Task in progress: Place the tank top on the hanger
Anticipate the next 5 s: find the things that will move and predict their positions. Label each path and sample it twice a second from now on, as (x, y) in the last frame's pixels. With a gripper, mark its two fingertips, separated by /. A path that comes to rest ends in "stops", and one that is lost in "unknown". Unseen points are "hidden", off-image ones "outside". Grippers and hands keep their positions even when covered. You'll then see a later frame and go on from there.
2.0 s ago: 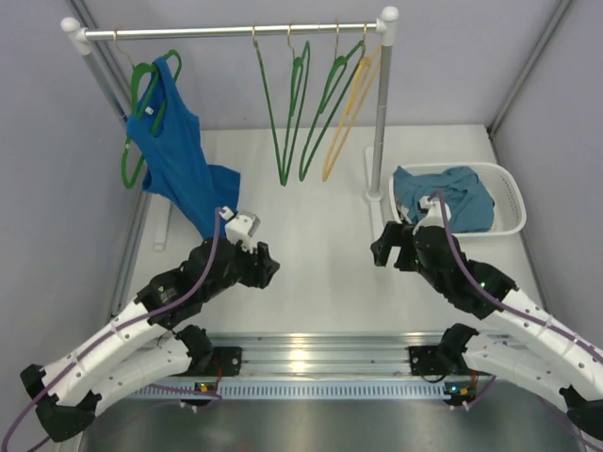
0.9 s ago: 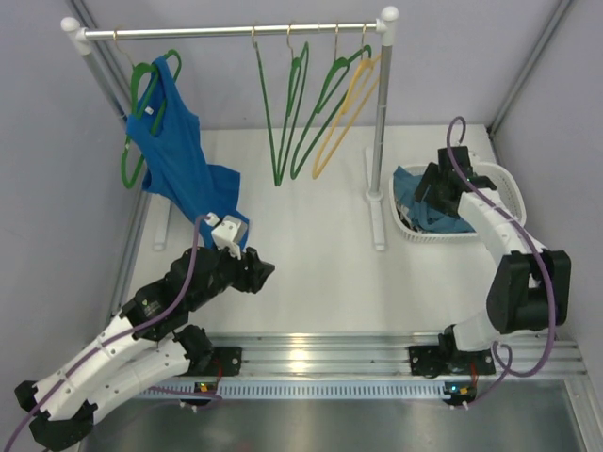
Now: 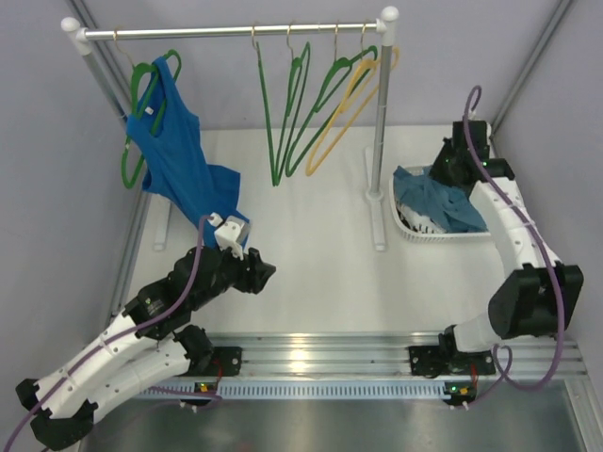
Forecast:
teal tank top: (439, 199) (427, 181) (399, 213) (351, 258) (351, 260) (350, 260) (347, 264) (334, 283) (319, 297) (311, 303) (309, 302)
robot's left gripper: (257, 259)/(274, 267) (256, 259)/(274, 267) (265, 261)/(281, 270) (290, 244)/(304, 258) (312, 244)/(323, 263) (325, 251)/(330, 261) (314, 259)/(314, 259) (302, 263)/(302, 263) (277, 293)/(277, 293) (261, 305)/(261, 305) (260, 305)/(260, 305)
robot's right gripper: (433, 174)/(433, 175) (460, 111)/(460, 111) (402, 170)/(402, 170) (348, 216)/(348, 216) (343, 216)/(343, 216) (343, 217)/(343, 217) (357, 217)/(360, 217) (348, 229)/(357, 228) (328, 272)/(342, 267) (300, 275)/(313, 267) (300, 284)/(311, 277)

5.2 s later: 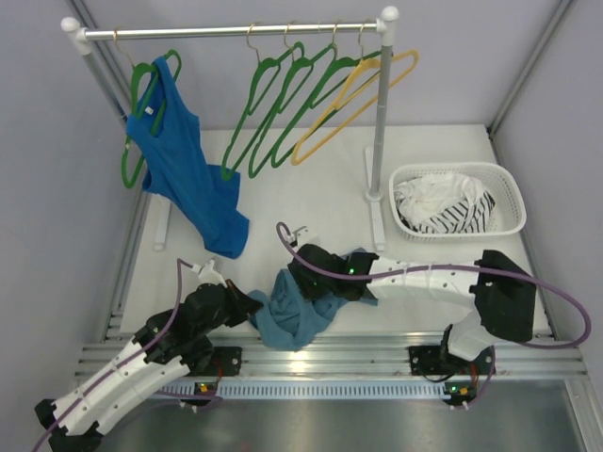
teal tank top: (308, 301) (307, 301) (313, 286) (313, 257) (312, 258) (324, 295) stops
robot's left gripper: (260, 305)/(260, 305) (260, 306)/(260, 306) (261, 299)/(261, 299) (251, 198)/(251, 198) (293, 184)/(293, 184) (288, 309)/(289, 309) (278, 287)/(287, 284) (234, 252)/(246, 250) (199, 154)/(225, 155) (225, 81)/(252, 83) (243, 85)/(262, 89)
robot's right gripper: (301, 290)/(313, 282) (303, 296)/(314, 289) (312, 290)/(313, 290) (360, 191)/(360, 191) (369, 177)/(369, 177) (372, 292)/(372, 292) (363, 302)/(379, 302) (370, 298)/(392, 300) (373, 290)/(395, 291) stops

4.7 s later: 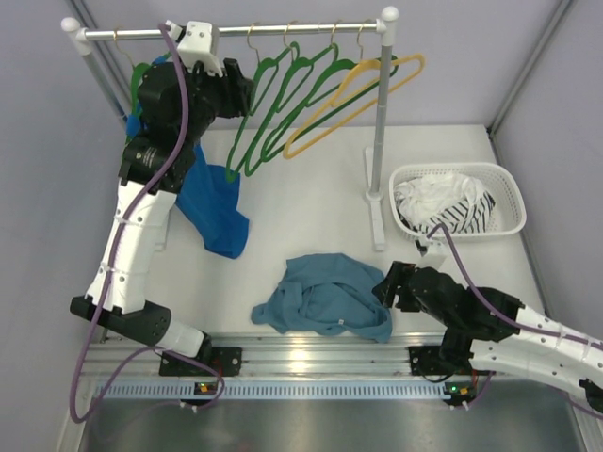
green plastic hanger: (262, 106) (262, 106) (262, 106) (264, 107) (259, 103) (250, 117) (238, 184) (247, 236) (258, 254) (266, 262) (275, 272)
robot's left gripper: (229, 79)/(251, 82) (248, 95)/(265, 98) (254, 100)/(262, 102) (258, 102)/(259, 102) (252, 98)/(253, 98) (242, 115)/(243, 115) (229, 181)/(230, 181) (235, 240)/(236, 240) (248, 254)/(249, 254) (252, 261)/(252, 261) (261, 266)/(262, 267)
robot's right gripper: (374, 289)/(396, 290) (375, 289)/(396, 290) (376, 289)/(397, 290) (376, 290)/(397, 291) (376, 291)/(396, 292) (375, 292)/(395, 293) (374, 294)/(395, 293) (372, 296)/(394, 295) (373, 298)/(391, 297) (375, 305)/(389, 304) (376, 311)/(388, 310)

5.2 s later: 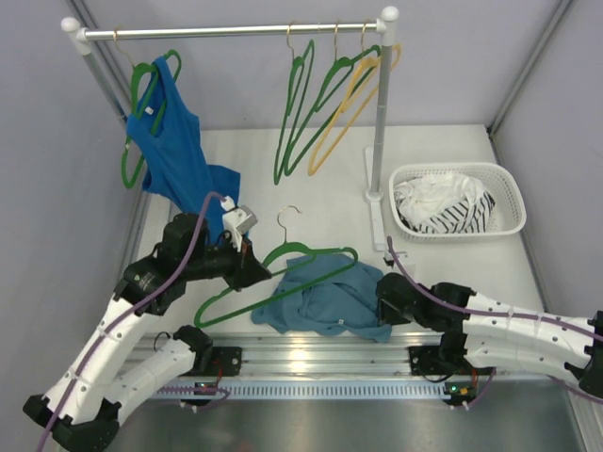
green plastic hanger: (280, 277) (290, 285) (294, 289) (298, 295) (301, 301) (309, 298) (322, 295) (335, 291) (343, 288) (351, 289) (358, 291)
robot's left gripper: (270, 273)/(271, 274) (283, 282)/(283, 283) (288, 287)/(288, 288) (290, 290)/(290, 291) (295, 298)/(295, 299) (304, 295)/(304, 295) (316, 293)/(316, 294) (327, 289)/(327, 289) (340, 281)/(340, 282) (345, 283)/(345, 284) (358, 286)/(358, 286)
robot's right gripper: (377, 313)/(387, 312) (381, 312)/(387, 311) (382, 314)/(388, 313) (384, 319)/(389, 318) (386, 313)/(386, 313) (378, 298)/(378, 298) (379, 284)/(380, 284) (380, 273)/(381, 273) (387, 267)/(389, 267) (370, 262)/(391, 256) (356, 258)/(372, 254)

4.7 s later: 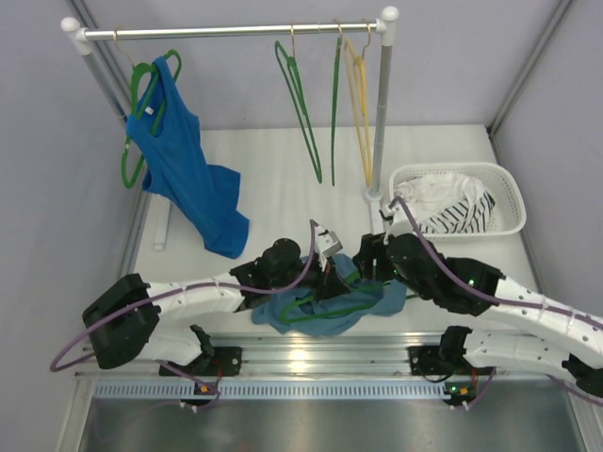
green plastic hanger: (356, 291) (360, 291) (361, 291) (363, 293) (363, 292) (366, 294) (367, 293) (370, 288) (370, 286) (370, 285) (370, 278)
robot's left gripper: (351, 289)/(352, 289) (359, 287)/(359, 288) (352, 271)/(363, 281) (319, 258)/(333, 263) (292, 293)/(307, 297) (295, 301)/(310, 306) (298, 305)/(307, 309) (302, 308)/(302, 308) (302, 309)/(302, 309) (319, 287)/(319, 287) (332, 270)/(332, 270)
robot's right gripper: (355, 257)/(378, 251) (370, 257)/(373, 257) (375, 262)/(376, 262) (377, 264)/(377, 264) (379, 263)/(380, 263) (382, 264)/(383, 264) (382, 264)/(383, 264) (390, 259)/(390, 259) (394, 256)/(395, 256) (393, 256)/(393, 256) (389, 248)/(390, 248)

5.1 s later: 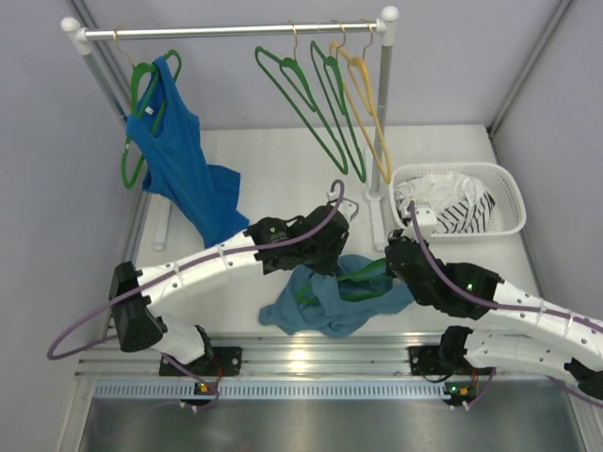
teal tank top: (334, 297) (335, 295) (335, 296) (337, 296) (337, 296) (337, 296) (337, 293) (342, 286) (341, 286) (340, 285) (339, 282)
green plastic hanger: (370, 277) (367, 269) (367, 270) (367, 268) (367, 267) (367, 266) (362, 260) (357, 253) (351, 255) (340, 254) (328, 250)
robot's left gripper: (333, 264)/(333, 264) (335, 250)/(337, 251) (326, 235)/(342, 248) (307, 250)/(329, 277) (316, 265)/(328, 283) (331, 282)/(331, 283) (324, 287)/(325, 288) (316, 283)/(316, 285) (304, 289)/(304, 290) (291, 290)/(291, 291) (274, 284)/(275, 285)
robot's right gripper: (388, 247)/(389, 247) (386, 238)/(387, 238) (387, 238)/(387, 238) (389, 234)/(390, 234) (388, 233)/(388, 232) (387, 231)/(388, 231) (380, 233)/(399, 230) (411, 245)/(427, 242) (395, 247)/(413, 240) (392, 240)/(392, 240) (394, 231)/(394, 231)

